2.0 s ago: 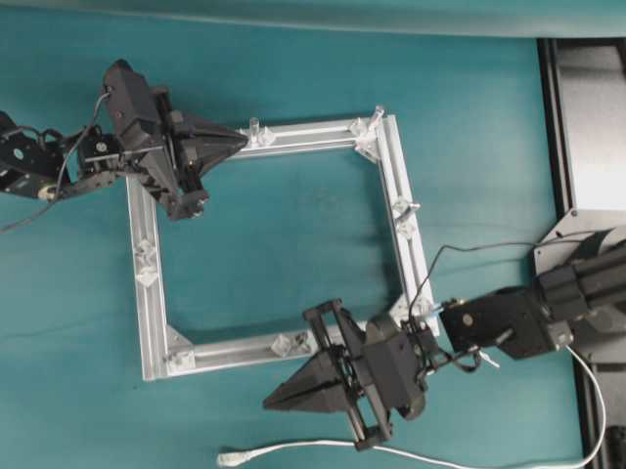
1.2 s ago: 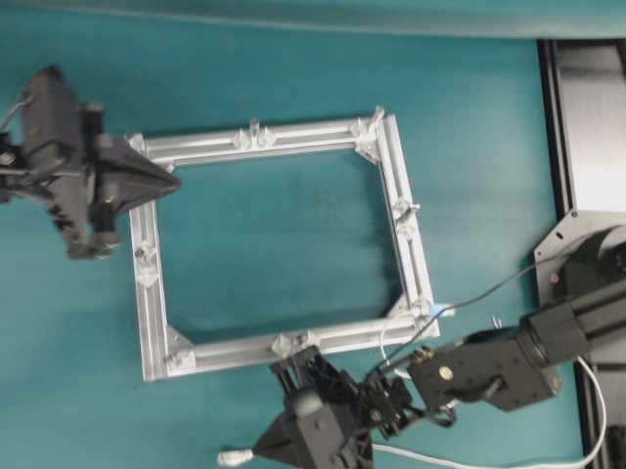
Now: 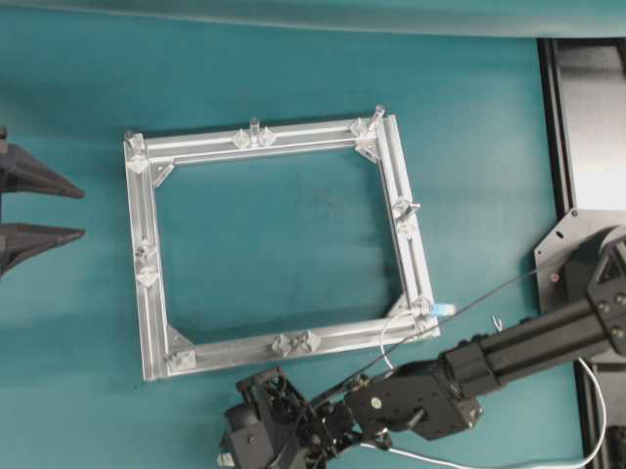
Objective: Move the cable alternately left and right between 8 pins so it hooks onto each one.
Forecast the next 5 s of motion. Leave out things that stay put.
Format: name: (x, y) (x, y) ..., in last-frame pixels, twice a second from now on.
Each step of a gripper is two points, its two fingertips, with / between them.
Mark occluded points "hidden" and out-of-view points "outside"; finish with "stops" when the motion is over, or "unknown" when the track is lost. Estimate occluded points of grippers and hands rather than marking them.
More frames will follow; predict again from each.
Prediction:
white cable: (455, 410) (458, 410) (465, 410) (484, 401) (479, 379) (453, 371) (437, 370) (418, 373) (392, 375) (366, 377) (357, 368)
left gripper: (84, 194)/(85, 233) (67, 201)/(68, 238) (66, 201)/(67, 238) (66, 201)/(67, 238) (66, 201)/(67, 238) (66, 202)/(67, 239) (66, 203)/(67, 240) (54, 203)/(55, 241) (34, 203)/(34, 242) (14, 203)/(13, 242) (15, 203)/(14, 242)
right gripper: (257, 449)/(260, 455) (264, 448)/(267, 454) (280, 444)/(283, 450) (342, 404)/(343, 411) (348, 316)/(346, 323) (284, 287)/(280, 293) (242, 300)/(239, 306) (209, 343)/(206, 349) (171, 385)/(167, 391) (133, 428)/(129, 433) (117, 352)/(112, 356)

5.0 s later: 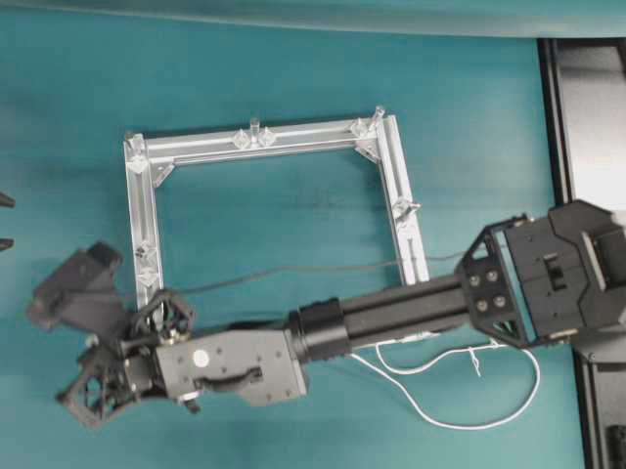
white cable: (357, 368) (359, 363) (362, 358) (343, 350) (323, 342) (304, 334) (297, 329) (290, 323) (283, 317) (276, 314) (268, 308)
right gripper: (116, 352)/(111, 357) (164, 321)/(159, 326) (212, 291)/(207, 296) (175, 239)/(170, 244) (135, 206)/(130, 211) (106, 166)/(101, 170) (115, 145)/(110, 150) (129, 122)/(124, 127) (151, 112)/(146, 118) (184, 123)/(181, 129) (189, 186)/(185, 192)

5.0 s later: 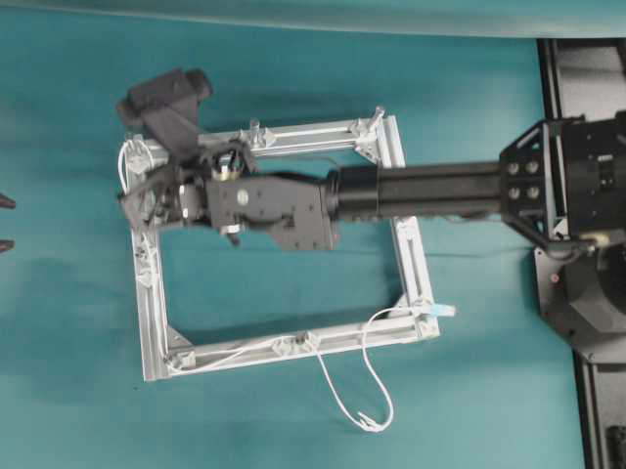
white cable: (268, 308) (264, 304) (257, 297) (245, 276) (241, 261) (242, 253) (246, 247) (251, 243) stops
right gripper: (189, 186)/(185, 191) (186, 200)/(181, 205) (236, 209)/(232, 215) (307, 206)/(302, 212) (350, 182)/(345, 187) (368, 151)/(363, 155) (389, 130)/(383, 134) (402, 112)/(396, 116) (409, 108)/(404, 113) (411, 115)/(406, 120) (412, 121)/(408, 127)

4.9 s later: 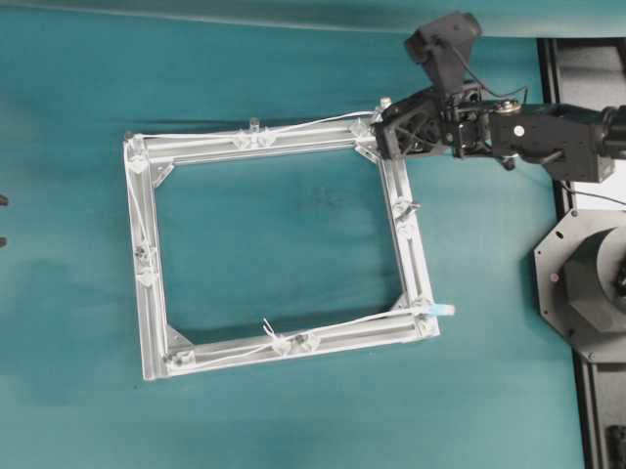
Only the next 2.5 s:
right gripper: (413, 120)/(409, 126) (410, 126)/(407, 132) (406, 133)/(405, 139) (404, 136)/(403, 145) (406, 130)/(405, 151) (413, 120)/(411, 150)

